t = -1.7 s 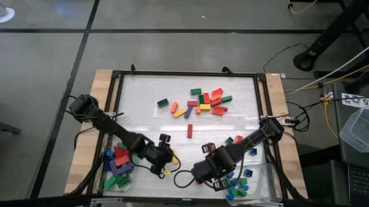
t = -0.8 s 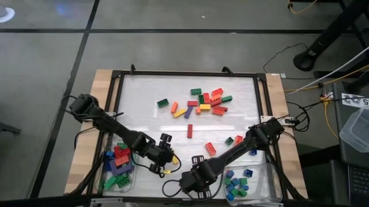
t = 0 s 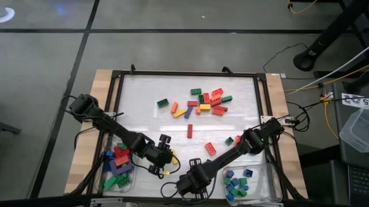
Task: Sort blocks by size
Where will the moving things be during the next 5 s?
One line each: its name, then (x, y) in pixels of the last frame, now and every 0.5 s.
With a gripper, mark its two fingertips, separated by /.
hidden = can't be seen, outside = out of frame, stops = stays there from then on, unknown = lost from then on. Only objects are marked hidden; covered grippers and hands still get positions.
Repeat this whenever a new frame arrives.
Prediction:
robot's left gripper: (172, 153)/(169, 160) (171, 154)/(169, 161) (172, 153)/(169, 160) (174, 148)/(172, 155) (175, 146)/(173, 153) (179, 144)/(177, 151) (177, 153)/(173, 159) (177, 153)/(172, 158) (175, 153)/(171, 158) (171, 151)/(169, 154) (141, 150)/(140, 154)
robot's right gripper: (199, 187)/(197, 176) (200, 185)/(199, 178) (211, 178)/(210, 173) (209, 183)/(209, 177) (220, 179)/(220, 172) (245, 182)/(246, 175) (248, 188)/(250, 178) (247, 190)/(249, 180) (222, 180)/(224, 169) (209, 150)/(211, 140) (207, 146)/(210, 137)

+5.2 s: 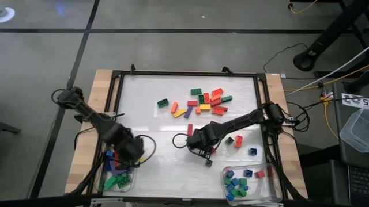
orange studded brick: (210, 149) (210, 149) (209, 149) (205, 150) (152, 136) (151, 137) (149, 139) (147, 141) (144, 144) (142, 147) hidden
robot's left gripper: (128, 152)/(128, 156) (113, 154)/(114, 161) (112, 150)/(113, 158) (113, 150)/(114, 157) (116, 148)/(118, 155) (138, 136)/(142, 142) (148, 136)/(151, 144) (152, 137)/(154, 145) (154, 139)/(155, 142) (137, 149)/(138, 152) (121, 154)/(123, 160)
robot's right gripper: (208, 146)/(211, 138) (210, 150)/(214, 142) (205, 152)/(209, 145) (198, 151)/(199, 148) (151, 142)/(152, 139) (147, 139)/(147, 135) (146, 141)/(145, 136) (146, 142)/(145, 138) (146, 144)/(145, 137) (160, 136)/(159, 129) (184, 132)/(184, 127)

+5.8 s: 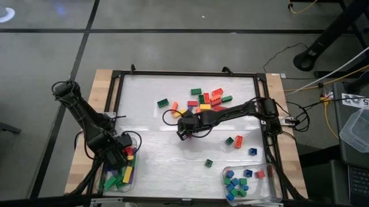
long red block: (190, 131) (190, 131) (190, 131) (190, 131) hidden hidden hidden (158, 145) (158, 150) (159, 155) (159, 160)
robot's left gripper: (122, 148)/(125, 155) (122, 147)/(124, 155) (122, 147)/(124, 155) (123, 147)/(124, 155) (123, 147)/(124, 155) (123, 147)/(125, 155) (127, 147)/(129, 154) (133, 150)/(134, 158) (140, 149)/(140, 157) (153, 149)/(151, 158) (156, 152)/(153, 161)
robot's right gripper: (186, 128)/(190, 126) (187, 126)/(191, 124) (187, 126)/(192, 124) (187, 127)/(192, 126) (186, 129)/(191, 128) (186, 132)/(191, 131) (187, 135)/(190, 133) (162, 146)/(164, 143) (156, 157)/(155, 153) (157, 160)/(157, 156) (156, 161)/(156, 158)

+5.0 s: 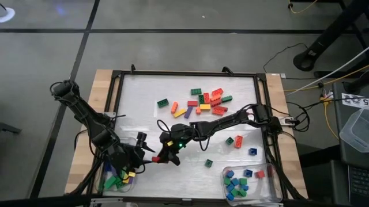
long red block: (159, 160) (158, 159) (157, 158) (157, 158) (147, 161) (133, 164) (123, 169) stops
robot's left gripper: (156, 152)/(153, 161) (153, 156)/(150, 165) (158, 151)/(155, 159) (157, 155)/(156, 156) (150, 157)/(149, 159) (120, 164)/(120, 166) (115, 154)/(116, 160) (116, 154)/(117, 161) (117, 153)/(118, 160) stops
robot's right gripper: (156, 161)/(156, 158) (156, 161)/(156, 157) (155, 159)/(154, 156) (155, 159)/(155, 156) (155, 160)/(154, 154) (159, 141)/(158, 134) (175, 122)/(175, 116) (180, 118)/(180, 111) (180, 115)/(179, 108) (182, 111)/(181, 105) (183, 114)/(182, 108)

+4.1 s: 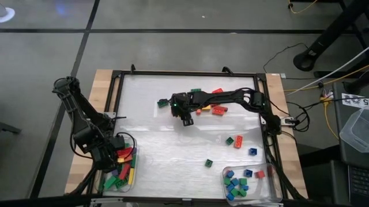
long yellow block: hidden (180, 112) (175, 116) (169, 125) (157, 147) (156, 149) (157, 149) hidden hidden hidden hidden
robot's left gripper: (117, 153)/(119, 160) (118, 152)/(119, 159) (119, 152)/(120, 159) (138, 136)/(138, 144) (152, 142)/(150, 148) (156, 149)/(156, 157) (157, 149)/(160, 155) (158, 146)/(161, 151) (157, 146)/(160, 151) stops
robot's right gripper: (181, 115)/(180, 108) (182, 112)/(181, 105) (182, 115)/(181, 110) (171, 127)/(169, 124) (158, 139)/(156, 136) (163, 150)/(162, 147) (173, 151)/(171, 145) (188, 142)/(187, 137) (190, 137)/(189, 132) (200, 132)/(199, 128) (206, 117)/(205, 112)

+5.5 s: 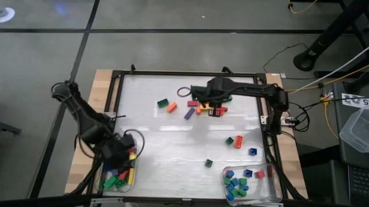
orange studded brick: (218, 112) (218, 112) hidden hidden hidden hidden (189, 134) (160, 143) (153, 146) (152, 137) (152, 135)
robot's left gripper: (129, 157)/(130, 160) (122, 160)/(124, 167) (122, 157)/(124, 165) (122, 157)/(124, 165) (123, 157)/(125, 164) (126, 155)/(128, 162) (133, 152)/(135, 160) (130, 153)/(132, 160) (142, 142)/(144, 150) (148, 135)/(150, 143) (150, 132)/(152, 140)
robot's right gripper: (215, 102)/(216, 97) (216, 109)/(218, 104) (217, 114)/(218, 110) (216, 114)/(218, 110) (214, 114)/(214, 114) (209, 121)/(210, 121) (196, 135)/(196, 135) (160, 149)/(160, 149) (156, 151)/(156, 151) (153, 138)/(153, 138) (154, 138)/(154, 138)

